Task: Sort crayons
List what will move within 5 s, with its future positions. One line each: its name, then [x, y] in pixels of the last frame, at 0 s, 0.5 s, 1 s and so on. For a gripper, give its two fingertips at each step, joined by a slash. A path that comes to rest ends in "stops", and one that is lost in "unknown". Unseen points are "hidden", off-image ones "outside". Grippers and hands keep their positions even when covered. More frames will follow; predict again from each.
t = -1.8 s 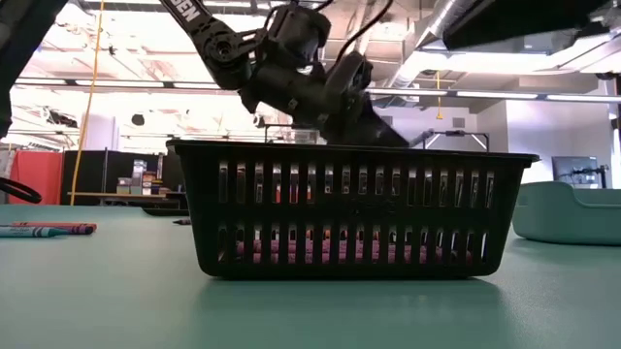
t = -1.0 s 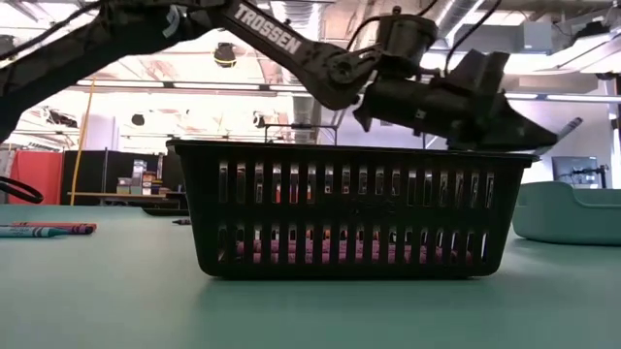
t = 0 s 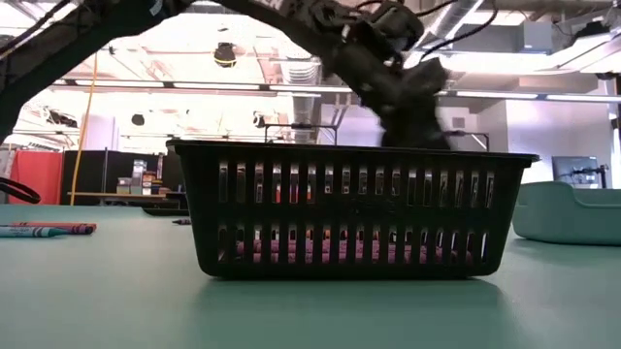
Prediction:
robot's left gripper: [448, 161]/[455, 155] [275, 110]/[276, 109] [206, 106]/[204, 100] [185, 113]/[176, 106] [187, 100]/[177, 98] [190, 100]/[183, 99] [188, 106]/[181, 105] [188, 108]/[180, 108] stops
robot's right gripper: outside [439, 31]/[439, 28] [371, 99]/[371, 98] [373, 150]/[373, 151] [349, 163]/[351, 164] [275, 193]/[277, 192] [284, 212]/[286, 213] [292, 251]/[293, 250] [287, 200]/[287, 200] [297, 157]/[297, 157] [308, 160]/[309, 160]

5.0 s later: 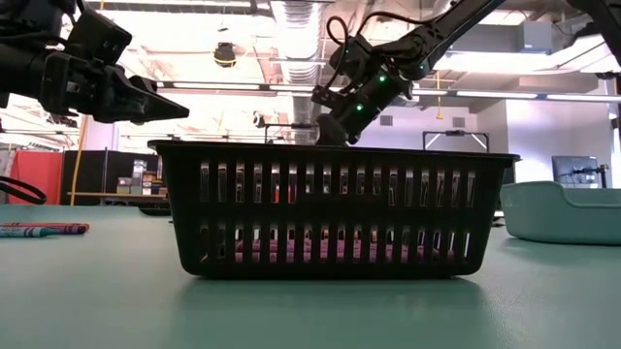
robot's right gripper: [308, 160]/[309, 160] [304, 160]/[306, 160] [358, 171]/[360, 171] [445, 199]/[450, 199] [465, 220]/[469, 219] [470, 220]/[473, 219] [469, 221]/[473, 220] [457, 220]/[460, 220] [468, 216]/[471, 216] [468, 237]/[470, 236] [444, 212]/[444, 212]

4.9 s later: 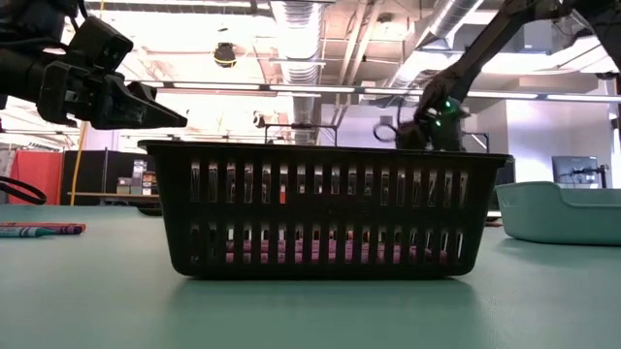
purple crayon: hidden hidden [352, 80] [347, 99] [350, 115] [350, 116] [341, 197] [340, 239] stops
robot's left gripper: [185, 121]/[177, 121] [185, 121]/[177, 122] [185, 121]/[178, 120] [183, 123]/[176, 120] [169, 75]/[160, 65] [161, 90]/[152, 79] [149, 96]/[137, 82] [91, 97]/[68, 75] outside outside outside
robot's right gripper: [454, 222]/[454, 222] [409, 157]/[409, 157] [344, 78]/[344, 78] [357, 105]/[356, 105] [363, 125]/[363, 125] [353, 121]/[352, 121] [354, 110]/[339, 120] [389, 4]/[372, 23] outside/[395, 13] stops

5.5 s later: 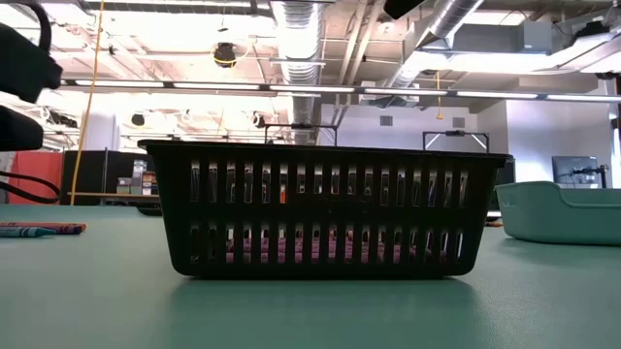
purple crayon: [340, 239] [340, 239] [344, 239] [359, 239] stops
robot's left gripper: outside outside outside [17, 120]/[13, 119] outside outside outside outside outside outside [176, 110]/[155, 100]
robot's right gripper: outside/[398, 12] outside/[398, 11] outside/[399, 11] outside outside outside outside outside outside outside [416, 111]/[416, 111]

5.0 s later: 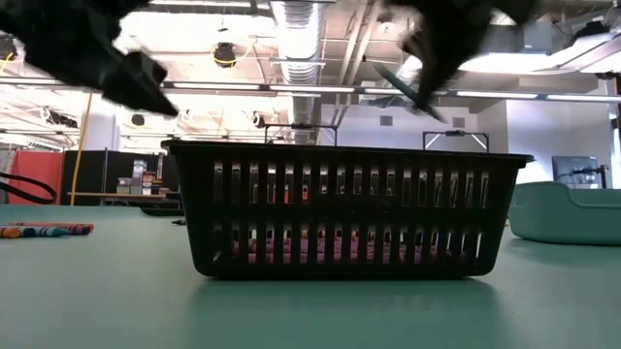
purple crayon: [359, 239] [359, 239] [359, 239] [359, 239] [359, 239] [359, 239] [359, 239] [359, 239] [366, 239] [373, 239] [373, 239]
teal crayon: [409, 93] [560, 174] hidden hidden hidden hidden hidden hidden hidden hidden hidden
red-orange crayon: [51, 226] [51, 226] [51, 226] [51, 226] [51, 226] [51, 226] [51, 226] [54, 226] [98, 211] [187, 176] [282, 134]
robot's left gripper: [176, 110]/[155, 100] [185, 113]/[166, 104] [187, 108]/[167, 99] [187, 108]/[167, 99] [110, 175]/[92, 172] [88, 203]/[77, 206] [79, 215]/[65, 220] [67, 235]/[52, 240] [87, 232]/[86, 232] [225, 154]/[224, 154] [296, 144]/[296, 144]
robot's right gripper: [416, 111]/[416, 111] [556, 181]/[555, 181] [608, 199]/[602, 198] [613, 181]/[604, 180] [548, 118]/[541, 124] [546, 87]/[535, 95] [549, 86]/[538, 95] [546, 83]/[535, 92] [503, 107]/[495, 111] [465, 147]/[456, 148] [419, 127]/[412, 125]

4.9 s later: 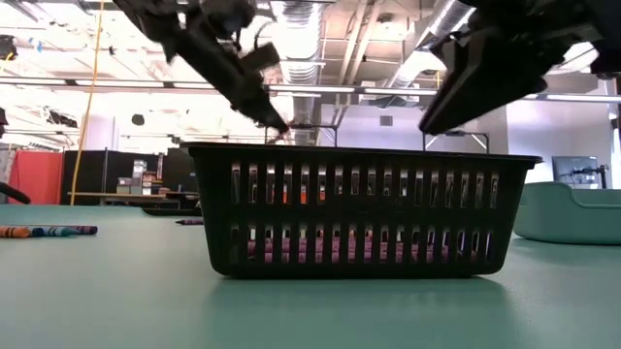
purple crayon: [373, 239] [373, 239] [373, 239] [373, 239] [373, 239] [373, 239] [373, 239] [373, 239] [373, 239] [373, 239] [358, 239]
robot's left gripper: [288, 132]/[288, 132] [321, 171]/[321, 171] [327, 168]/[328, 172] [265, 111]/[265, 111] [200, 119]/[199, 118] [189, 139]/[188, 138] [184, 88]/[183, 87] [176, 70]/[174, 67] [167, 132]/[165, 131] stops
robot's right gripper: [428, 132]/[422, 130] [409, 128]/[403, 124] [412, 130]/[405, 126] [426, 108]/[418, 105] [389, 113]/[384, 114] [365, 162]/[362, 164] [367, 210]/[364, 210] [365, 215]/[361, 216] [364, 219]/[360, 218] [373, 236]/[369, 235] [374, 230]/[374, 230]

